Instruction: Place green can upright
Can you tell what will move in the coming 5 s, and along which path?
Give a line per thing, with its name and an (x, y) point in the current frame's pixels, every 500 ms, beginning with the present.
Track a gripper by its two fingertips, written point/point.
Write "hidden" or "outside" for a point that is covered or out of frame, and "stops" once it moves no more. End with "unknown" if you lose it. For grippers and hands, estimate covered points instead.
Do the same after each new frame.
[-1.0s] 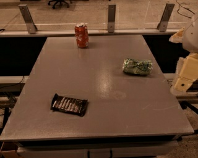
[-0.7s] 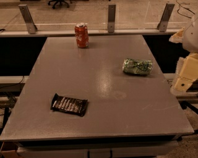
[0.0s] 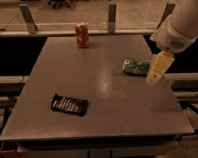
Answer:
green can: (138, 67) (138, 67) (138, 67) (138, 67) (138, 67) (135, 62) (129, 57) (123, 53) (119, 54) (120, 57) (123, 61)
robot gripper: (150, 83)/(151, 38) (137, 80)/(140, 42) (131, 80)/(134, 46) (130, 80)/(133, 52) (128, 76)/(130, 58) (125, 69)/(127, 53) (120, 62)/(123, 47) (114, 56)/(117, 41) (112, 55)/(118, 39) (115, 57)/(122, 43) (119, 60)/(126, 47)

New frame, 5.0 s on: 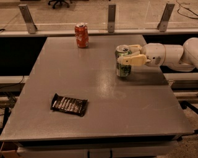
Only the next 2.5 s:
green can: (123, 61) (125, 64) (126, 65) (127, 66) stops
robot gripper: (119, 60)/(126, 47) (121, 63)/(127, 50) (127, 68)/(129, 49) (136, 75)/(131, 48) (148, 75)/(142, 44) (170, 66)/(169, 31)

